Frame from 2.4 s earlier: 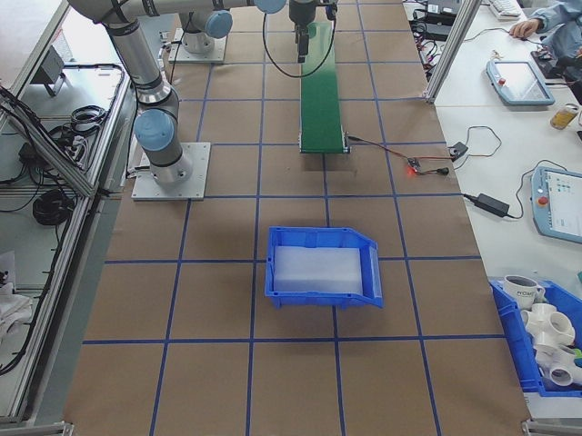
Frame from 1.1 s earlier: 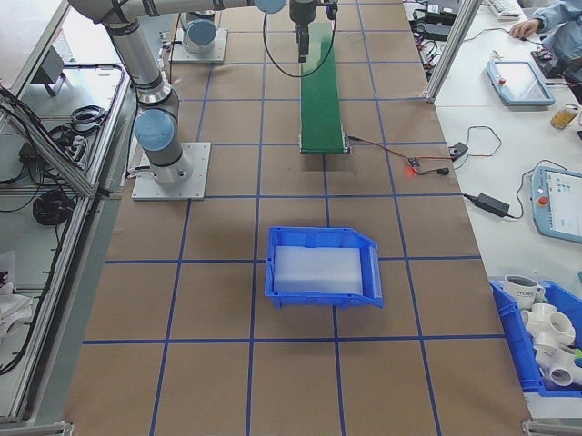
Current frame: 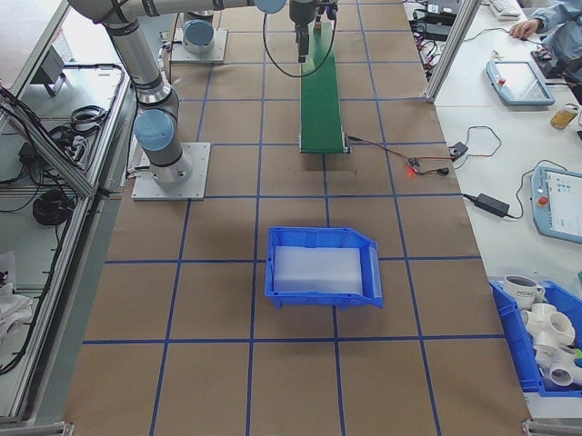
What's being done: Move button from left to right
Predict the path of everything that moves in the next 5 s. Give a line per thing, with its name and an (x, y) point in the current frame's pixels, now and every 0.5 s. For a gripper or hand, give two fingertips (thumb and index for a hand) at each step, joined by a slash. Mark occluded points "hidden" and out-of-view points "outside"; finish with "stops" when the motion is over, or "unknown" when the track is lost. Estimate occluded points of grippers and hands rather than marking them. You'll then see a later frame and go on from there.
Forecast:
green-capped push button: (317, 27) (318, 33) (319, 38) (319, 44) (319, 53) (319, 62) hidden hidden (321, 85) (321, 90) (322, 98)
near robot gripper: (302, 63)/(302, 59) (303, 63)/(303, 59) (303, 63)/(303, 59) (307, 66)/(307, 63) (320, 80)/(320, 76) (332, 94)/(332, 88) (327, 93)/(327, 88) (323, 93)/(323, 87) (321, 91)/(321, 86) (322, 95)/(322, 90) (325, 105)/(325, 100)
person's hand: (518, 35)/(510, 34) outside outside outside outside outside outside (552, 45)/(547, 47) outside outside outside

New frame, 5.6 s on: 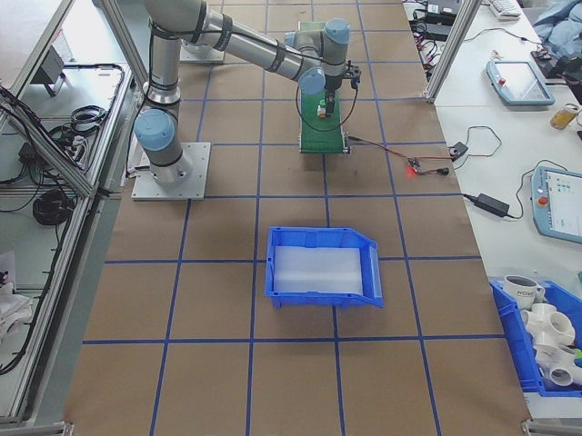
green-capped push button: (322, 108) (327, 116) (332, 125) (338, 157) (338, 211) (331, 264) (332, 268) stops
near robot gripper: (328, 116)/(328, 111) (332, 125)/(333, 119) (336, 133)/(337, 128) (343, 165)/(342, 159) (343, 218)/(338, 213) (337, 268)/(326, 266) (344, 262)/(322, 258) (349, 254)/(317, 247) (334, 186)/(314, 180) (319, 118)/(311, 113) (309, 82)/(307, 77)
person's hand: outside outside outside (538, 29)/(534, 31) (532, 32)/(526, 32) (520, 37)/(513, 35) (520, 37)/(513, 35) (520, 37)/(513, 35) outside outside outside

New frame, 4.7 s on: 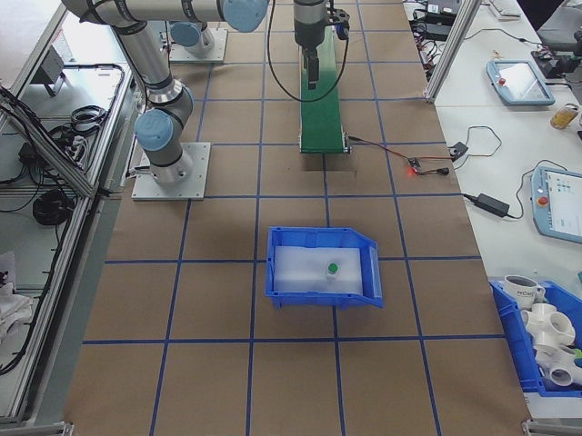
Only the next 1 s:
near robot gripper: (313, 89)/(310, 84) (306, 77)/(305, 72) (299, 64)/(299, 60)

